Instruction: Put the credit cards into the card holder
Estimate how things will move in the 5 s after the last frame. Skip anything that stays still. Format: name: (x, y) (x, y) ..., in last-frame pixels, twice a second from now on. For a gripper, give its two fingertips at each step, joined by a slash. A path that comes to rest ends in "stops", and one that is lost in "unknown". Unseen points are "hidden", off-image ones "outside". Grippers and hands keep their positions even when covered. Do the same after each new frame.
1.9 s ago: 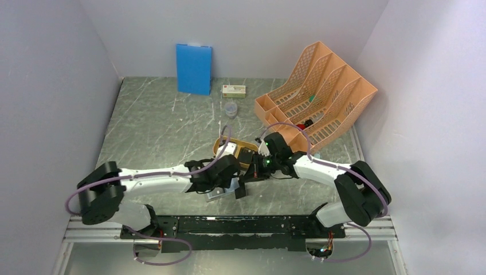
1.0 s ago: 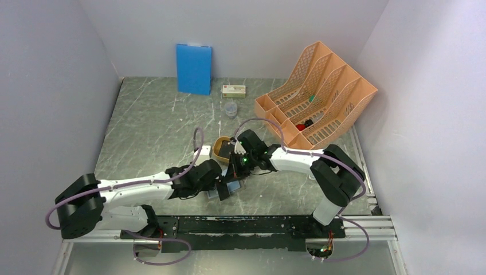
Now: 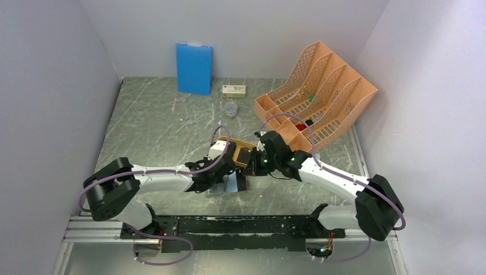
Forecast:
black credit card: (241, 181) (235, 183) (232, 185) (230, 186) (229, 185) (228, 184) (227, 183) (226, 184) stops
robot's left gripper: (216, 172)/(220, 173) (211, 175)/(215, 176) (203, 177)/(208, 178) (196, 183)/(201, 183) (198, 182)/(202, 182) (199, 182)/(203, 182) (200, 181)/(204, 181) (200, 181)/(204, 181) stops
robot's right gripper: (244, 173)/(244, 173) (238, 176)/(238, 176) (234, 178)/(234, 178) (233, 179)/(233, 179) (231, 178)/(231, 178) (230, 176)/(230, 176) (231, 175)/(231, 175) (229, 177)/(229, 177) (227, 178)/(231, 179) (222, 180)/(226, 181) (224, 178)/(232, 178)

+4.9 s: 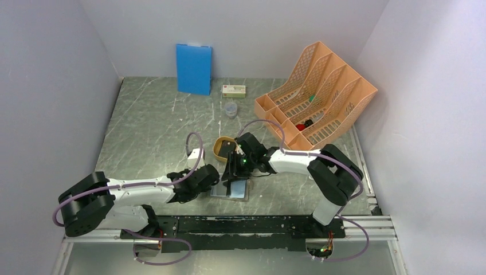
robot's left gripper: (204, 181)/(207, 181) (204, 183)/(207, 182) (204, 183)/(207, 182) (204, 183)/(207, 182) (204, 183)/(206, 183) (194, 187)/(198, 186) (190, 187)/(194, 186) (189, 189)/(193, 188) (209, 183)/(212, 183) (208, 186)/(211, 186) (205, 187)/(208, 187)
robot's right gripper: (222, 179)/(230, 180) (232, 175)/(233, 174) (233, 188)/(233, 188) (229, 189)/(229, 189) (227, 189)/(228, 189) (234, 174)/(247, 172) (241, 180)/(253, 178) (253, 186)/(254, 186) (253, 174)/(253, 173) (236, 176)/(236, 176) (226, 182)/(226, 182)

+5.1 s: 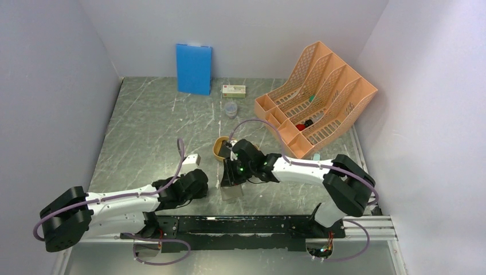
robot's left gripper: (204, 187)/(207, 187) (199, 186)/(203, 186) (199, 182)/(207, 181) (206, 180)/(216, 180) (209, 184)/(218, 184) (214, 183)/(215, 183) stops
robot's right gripper: (221, 185)/(226, 183) (222, 174)/(232, 170) (236, 182)/(238, 181) (226, 186)/(228, 185) (225, 185)/(226, 185) (222, 185)/(225, 184) (231, 185)/(241, 184) (226, 183)/(235, 186) (225, 189)/(233, 193) (222, 190)/(227, 193) (222, 190)/(224, 191)

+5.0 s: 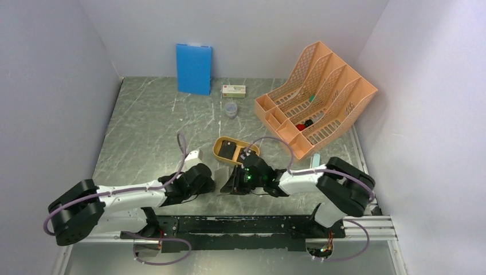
grey card holder: (222, 181) (224, 129) (245, 108) (251, 123) (244, 126) (243, 125) (241, 125) (242, 124) (228, 122) (214, 134) (227, 156)
robot's left gripper: (212, 183)/(214, 182) (186, 150)/(202, 144) (192, 115)/(210, 111) (209, 113)/(224, 113) (227, 121)/(241, 123) (229, 129)/(242, 129) (233, 126)/(239, 126) (235, 125)/(239, 124) (226, 123)/(228, 123) (209, 135)/(211, 136) (221, 154)/(222, 156)
robot's right gripper: (221, 190)/(224, 191) (223, 147)/(226, 145) (254, 119)/(258, 117) (262, 127)/(265, 125) (256, 129)/(258, 128) (253, 128)/(256, 126) (251, 129)/(253, 128) (251, 129)/(254, 128) (241, 141)/(256, 131) (237, 130)/(252, 115) (241, 140)/(250, 125)

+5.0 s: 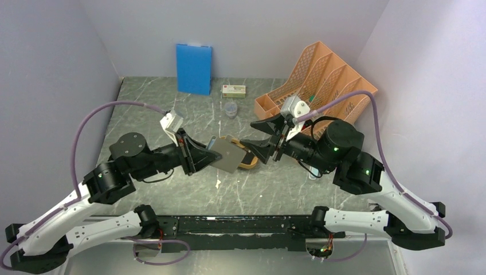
grey card holder: (226, 155) (235, 166) (230, 149) (231, 154) stops
robot's left gripper: (219, 153)/(221, 154) (229, 165)/(230, 165) (223, 145)/(223, 146) (224, 151)/(225, 151) stops
robot's right gripper: (241, 139)/(250, 123) (235, 146)/(246, 133) (249, 127)/(257, 120) (243, 133)/(248, 125) (239, 141)/(244, 134) (240, 138)/(241, 137) (241, 138)/(241, 138) (238, 145)/(238, 145) (238, 143)/(238, 143) (238, 143)/(238, 143) (234, 145)/(234, 145)

